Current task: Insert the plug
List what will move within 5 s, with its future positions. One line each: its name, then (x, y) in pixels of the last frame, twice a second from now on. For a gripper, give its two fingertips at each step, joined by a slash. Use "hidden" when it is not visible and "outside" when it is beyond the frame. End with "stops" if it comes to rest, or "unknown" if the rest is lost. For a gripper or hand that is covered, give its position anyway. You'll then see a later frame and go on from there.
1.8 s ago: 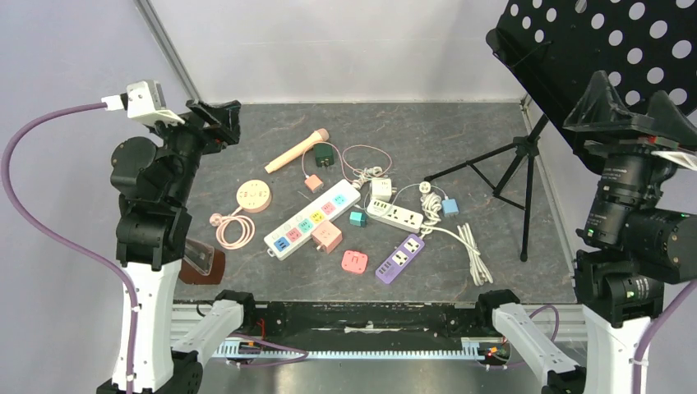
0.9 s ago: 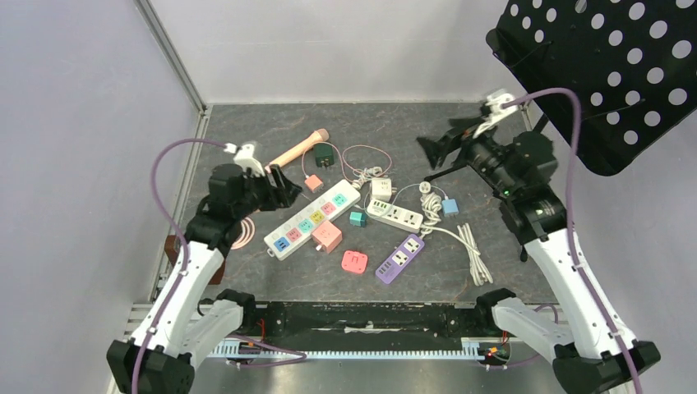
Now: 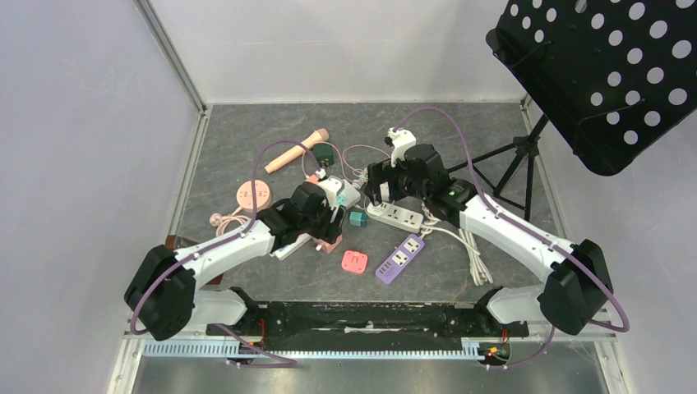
pink cube adapter: (327, 236) (327, 236) (326, 234) (331, 203) (338, 184) (346, 182) (348, 182) (342, 177) (333, 186) (327, 195) (334, 194)
robot's left gripper: (320, 220)/(340, 231) (317, 228)/(337, 238) (318, 228)/(336, 236) (324, 192)/(342, 204) (326, 177)/(342, 194) (335, 179)/(349, 198) (332, 177)/(347, 195) (326, 174)/(342, 191) (278, 168)/(306, 178) (256, 171)/(288, 174) (259, 171)/(290, 174)
robot's right gripper: (365, 190)/(392, 178) (369, 194)/(397, 184) (366, 197)/(394, 189) (348, 198)/(370, 185) (341, 190)/(358, 178) (331, 186)/(348, 171) (328, 187)/(349, 172) (325, 184)/(340, 172) (325, 183)/(342, 173) (321, 198)/(336, 188) (330, 190)/(345, 181)

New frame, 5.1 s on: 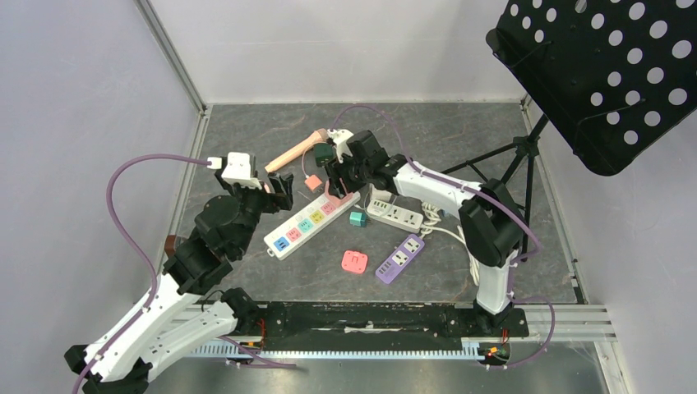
robot's left gripper: (260, 171)/(291, 173) (261, 172)/(292, 174) (262, 174)/(293, 175) (263, 178)/(294, 180) (263, 181)/(293, 183) (279, 204)/(304, 202) (279, 209)/(301, 205) (277, 210)/(299, 205) (276, 210)/(298, 204) (275, 210)/(297, 204) (262, 203)/(291, 197)
robot's right gripper: (331, 191)/(345, 181) (331, 192)/(344, 181) (333, 191)/(346, 180) (334, 192)/(348, 181) (334, 192)/(347, 181) (333, 193)/(346, 183) (332, 193)/(346, 182) (331, 195)/(345, 184) (331, 199)/(345, 187) (330, 200)/(344, 189) (313, 188)/(336, 172)

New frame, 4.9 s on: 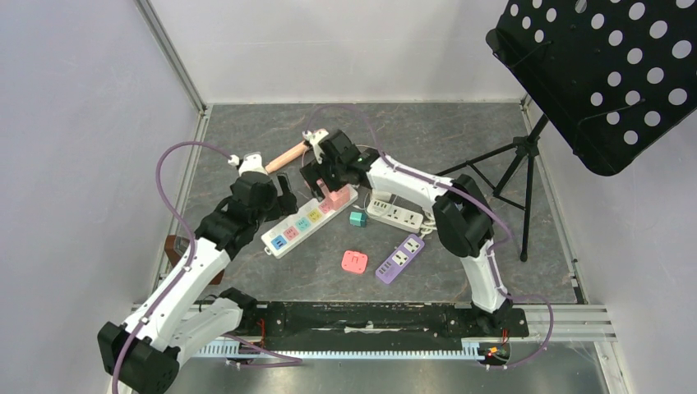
flat pink plug adapter: (354, 261) (354, 261) (354, 261) (352, 258) (340, 233) (316, 178) (309, 173) (308, 173) (307, 173) (305, 171) (305, 168)
robot's left gripper: (264, 205)/(293, 198) (257, 198)/(286, 191) (258, 195)/(286, 187) (257, 195)/(285, 187) (268, 192)/(294, 186) (281, 168)/(304, 162) (299, 165)/(311, 159) (306, 168)/(308, 167) (308, 164)/(311, 166) (309, 164)/(311, 168) (307, 154)/(309, 158)
robot's right gripper: (315, 193)/(337, 177) (347, 223)/(365, 205) (355, 280)/(366, 253) (353, 267)/(360, 251) (343, 247)/(352, 234) (312, 185)/(323, 176) (305, 182)/(316, 172) (301, 187)/(317, 172) (317, 190)/(326, 163) (316, 189)/(315, 167) (310, 176)/(306, 162)

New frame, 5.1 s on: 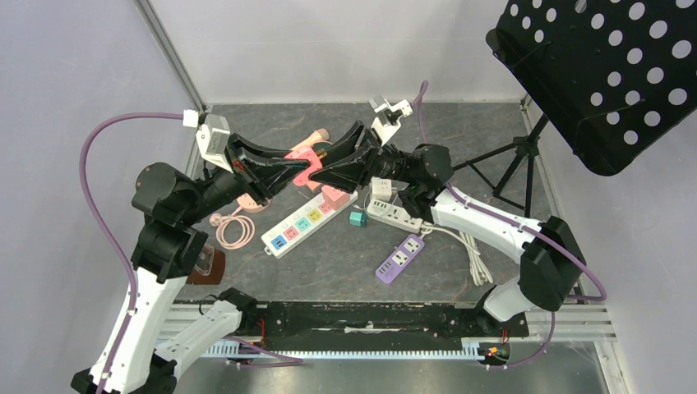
flat pink plug adapter: (305, 168) (301, 155) (298, 151) (296, 157) (294, 158) (292, 157) (291, 158) (288, 159) (286, 161) (281, 172) (260, 181)
robot's left gripper: (307, 154)/(309, 158) (310, 148)/(316, 159) (310, 146)/(314, 153) (306, 140)/(311, 146) (309, 147)/(311, 150) (307, 147)/(310, 150) (299, 148)/(303, 150) (302, 146)/(306, 148) (296, 147)/(301, 148) (286, 173)/(290, 173) (263, 179)/(267, 179)
robot's right gripper: (310, 174)/(306, 162) (308, 166)/(308, 164) (304, 164)/(304, 161) (301, 168)/(300, 165) (300, 169)/(300, 166) (300, 169)/(299, 167) (300, 167)/(299, 164) (300, 166)/(299, 163) (330, 158)/(340, 144) (340, 160)/(359, 148) (355, 165)/(380, 157)

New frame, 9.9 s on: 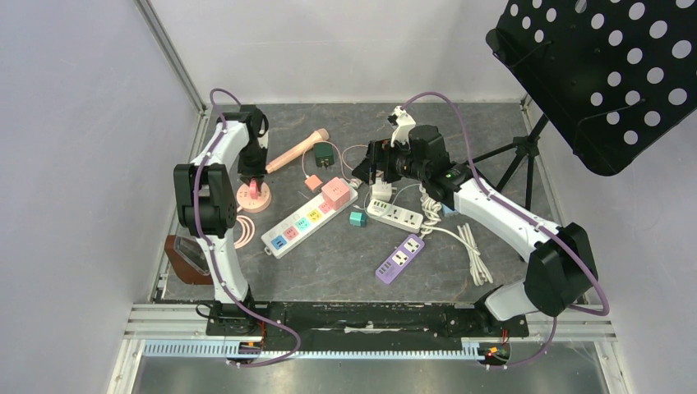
flat pink plug adapter: (254, 188) (254, 188) (254, 188) (254, 186) (255, 187) (255, 187) (257, 188) (260, 190) (262, 192) (266, 195) (268, 195)

